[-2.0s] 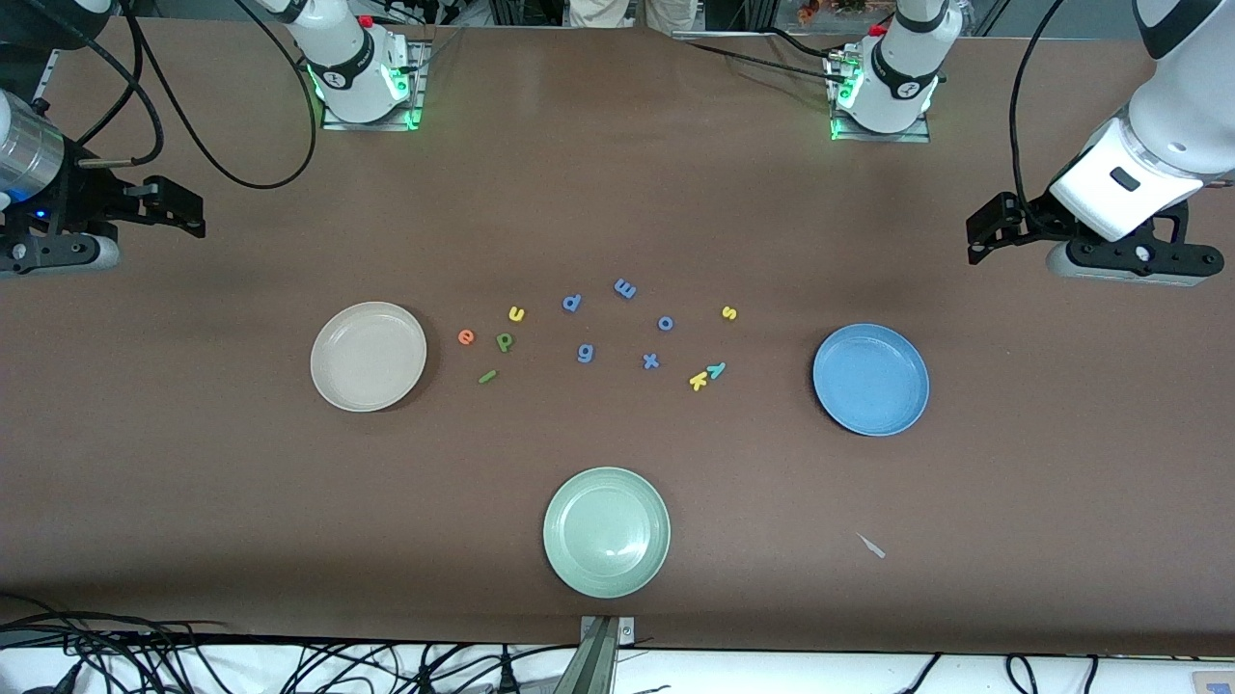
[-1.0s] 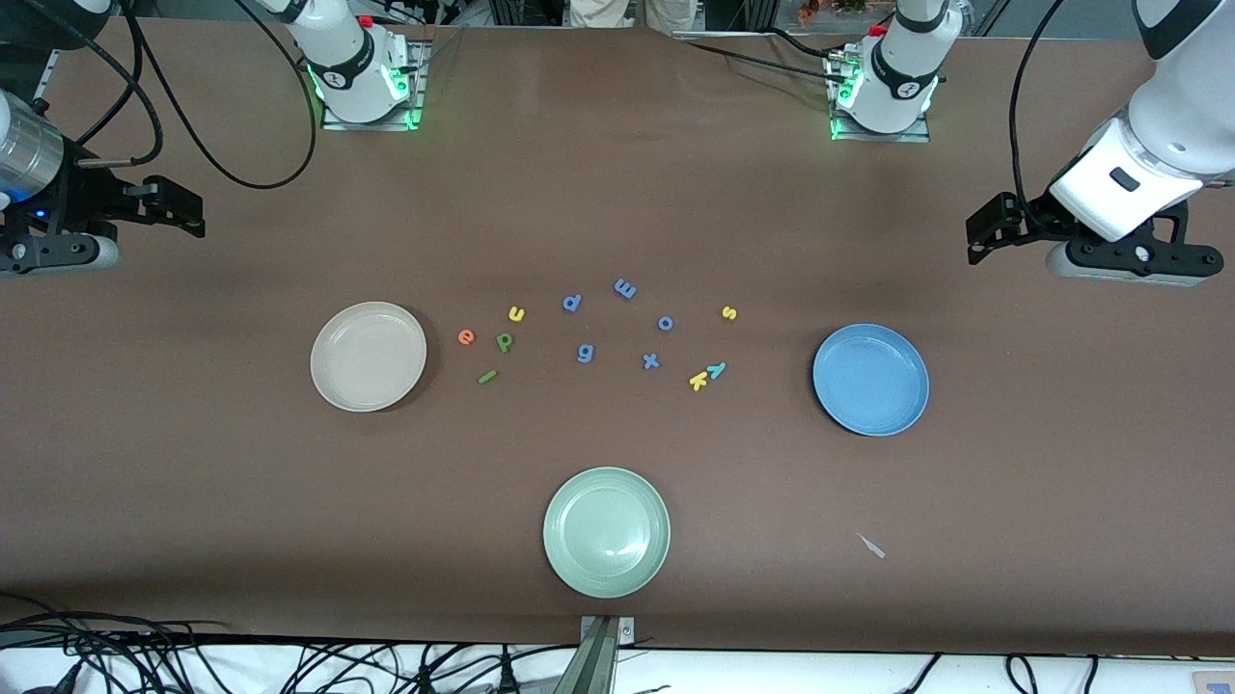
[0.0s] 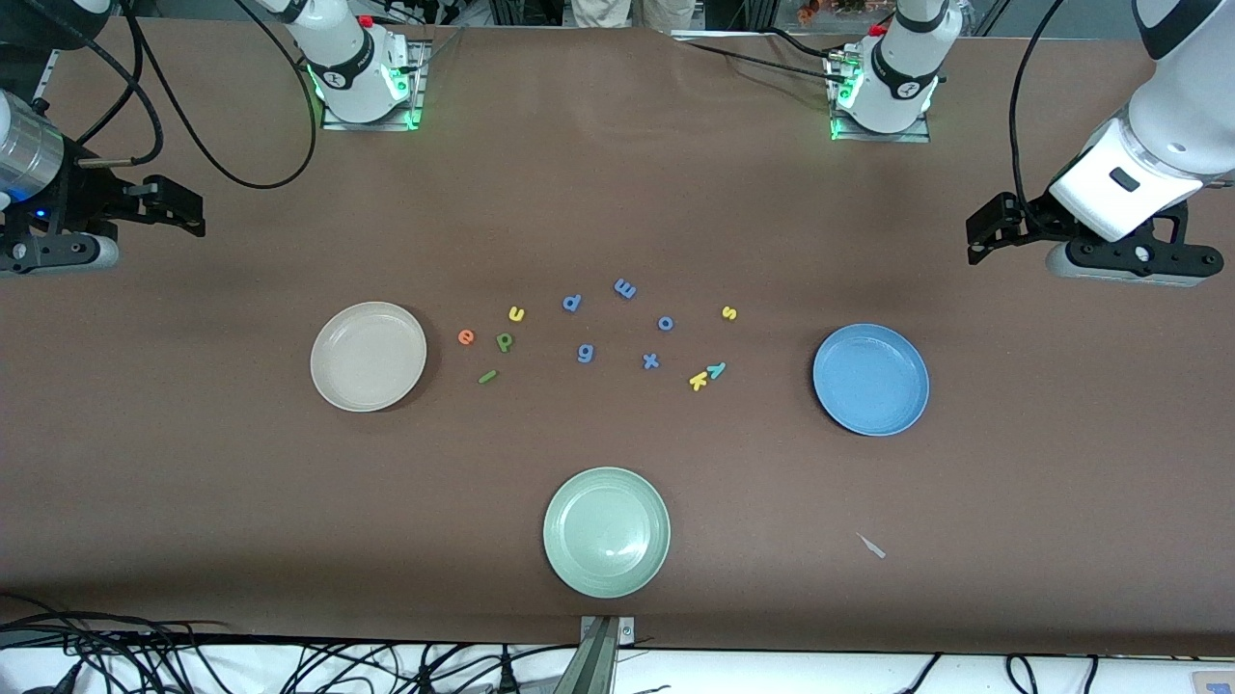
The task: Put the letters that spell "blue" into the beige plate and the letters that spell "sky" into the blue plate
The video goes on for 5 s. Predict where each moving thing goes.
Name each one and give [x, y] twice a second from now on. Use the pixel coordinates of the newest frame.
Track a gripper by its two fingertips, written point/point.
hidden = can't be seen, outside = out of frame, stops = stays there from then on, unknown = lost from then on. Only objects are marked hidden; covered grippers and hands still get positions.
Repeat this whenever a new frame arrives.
robot's left gripper: [972, 257]/[1050, 265] [972, 257]/[1050, 265] [972, 257]/[1050, 265] [971, 257]/[1049, 265] [969, 257]/[1047, 264] [925, 252]/[999, 264] [808, 295]/[868, 315] [725, 351]/[770, 383] [696, 352]/[735, 386] [698, 352]/[732, 383] [708, 364]/[724, 380]
robot's right gripper: [120, 235]/[199, 229] [119, 235]/[198, 229] [120, 240]/[199, 235] [118, 244]/[197, 239] [150, 259]/[227, 251] [243, 301]/[313, 290] [374, 332]/[434, 330] [414, 333]/[465, 333] [434, 333]/[483, 334] [440, 339]/[483, 338] [450, 340]/[478, 340]

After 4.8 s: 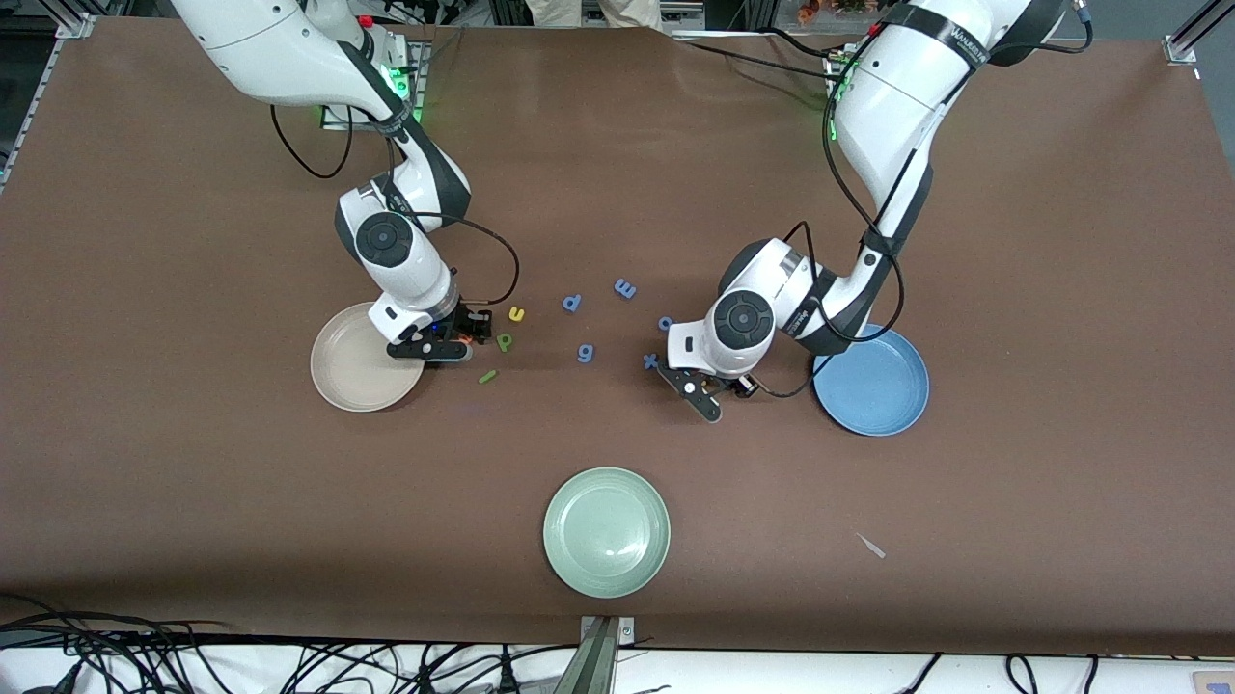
orange letter e: [465, 335] [465, 335] hidden [407, 355] hidden hidden hidden hidden hidden hidden [405, 362]
robot's left gripper: [703, 359]/[729, 384] [710, 368]/[720, 378] [745, 357]/[756, 366] [833, 363]/[844, 373] [821, 343]/[860, 371] [752, 315]/[806, 324] [730, 323]/[776, 305] [710, 327]/[745, 299] [715, 317]/[735, 299] [721, 313]/[729, 306] [748, 312]/[757, 305]
robot's right gripper: [446, 339]/[480, 340] [457, 341]/[471, 342] [428, 345]/[444, 345] [383, 355]/[411, 352] [412, 353]/[452, 355] [464, 361]/[501, 370] [472, 366]/[503, 374] [478, 371]/[500, 377] [479, 375]/[492, 379] [459, 368]/[464, 370] [387, 363]/[393, 363]

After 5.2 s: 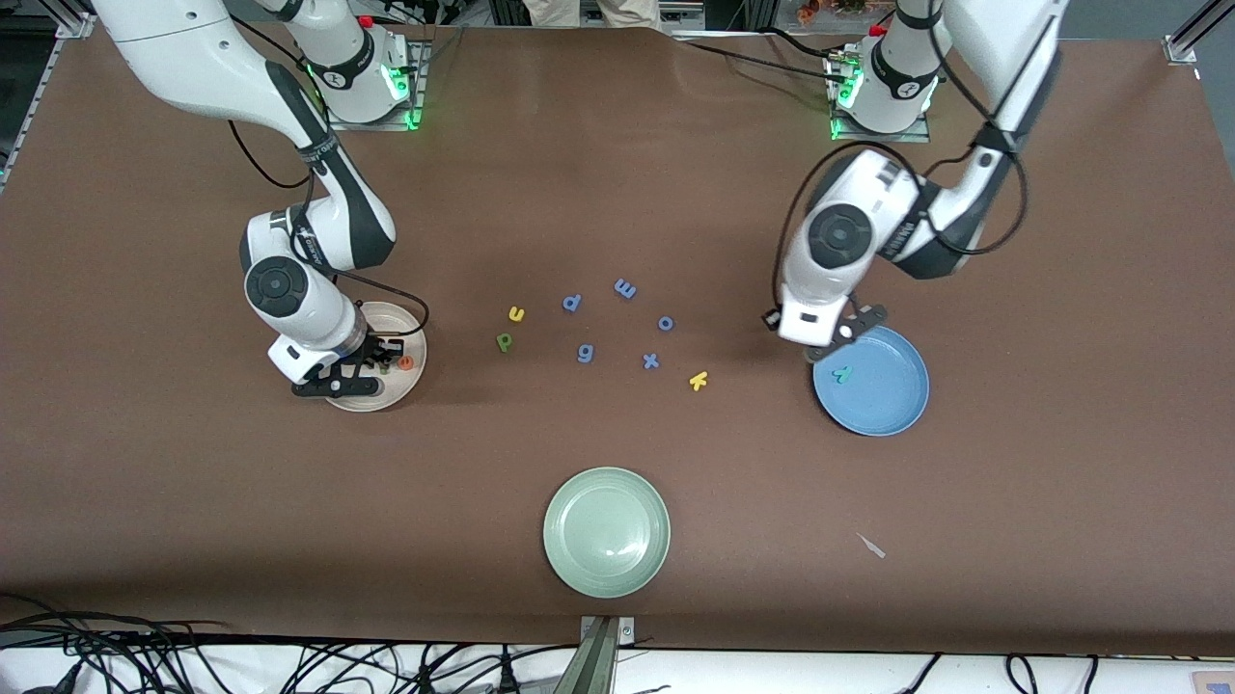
green letter b: [504, 341] [504, 341] [504, 341] [504, 341] [486, 349] [448, 353] [396, 355] hidden [394, 355] stops
yellow letter k: [697, 382] [697, 382] [697, 382] [697, 382] [697, 382] [697, 382] [697, 382] hidden hidden hidden [872, 391]
robot's left gripper: [786, 317]/[796, 311] [865, 343]/[892, 334] [754, 314]/[811, 315] [702, 350]/[744, 381] [684, 355]/[711, 395] [690, 362]/[713, 396] [694, 377]/[702, 388] [726, 392]/[734, 402] [838, 369]/[849, 378] [856, 348]/[883, 369] [878, 335]/[932, 369]
robot's right gripper: [373, 364]/[384, 364] [417, 345]/[453, 350] [470, 326]/[503, 338] [488, 332]/[517, 343] [495, 339]/[508, 344] [430, 356]/[446, 357] [382, 349]/[409, 350] [433, 326]/[470, 336] [482, 310]/[517, 325] [497, 309]/[530, 324] [509, 316]/[520, 321]

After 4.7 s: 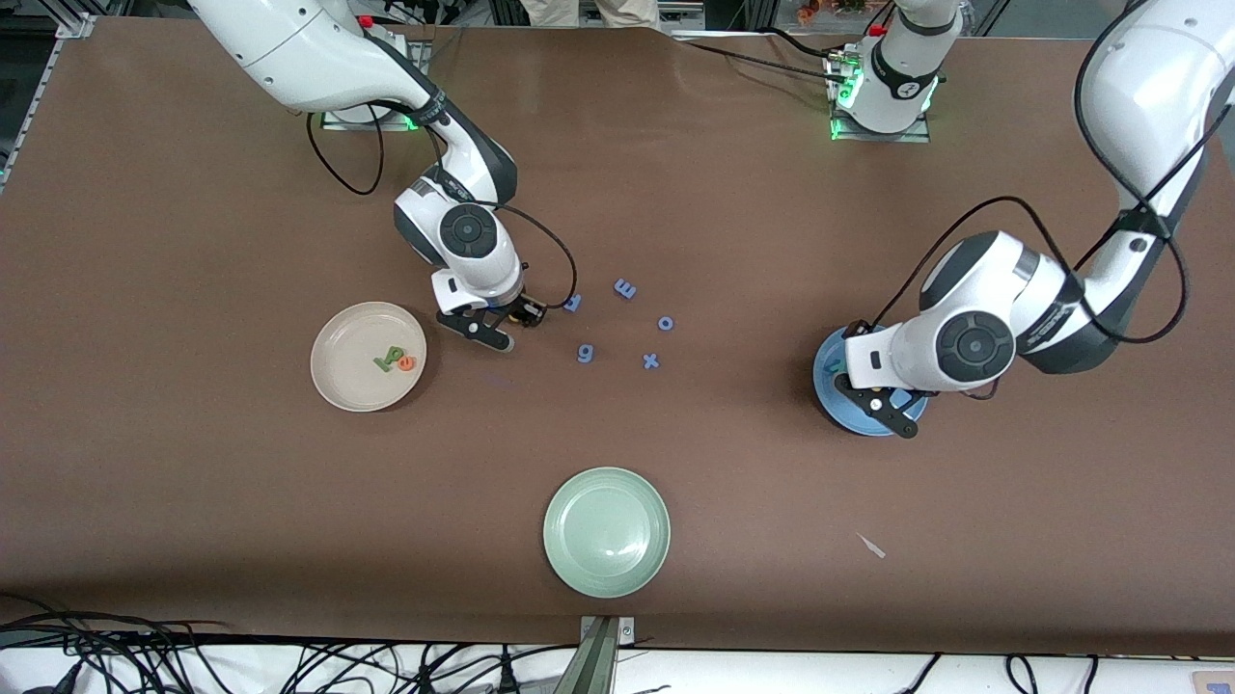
robot's left gripper: [859, 344]/[902, 375] [911, 317]/[975, 350] [963, 325]/[1035, 348] [1004, 302]/[1082, 307] [983, 284]/[1056, 285] [996, 260]/[1071, 260] [987, 255]/[1062, 257] stops
robot's right gripper: [503, 312]/[525, 322] [500, 321]/[512, 325] [400, 349]/[414, 350] [350, 349]/[377, 348] [309, 313]/[369, 313] [243, 260]/[314, 256] [155, 232]/[230, 223] [158, 232]/[234, 222] [139, 233]/[217, 224] [131, 237]/[211, 227] [131, 259]/[212, 249]

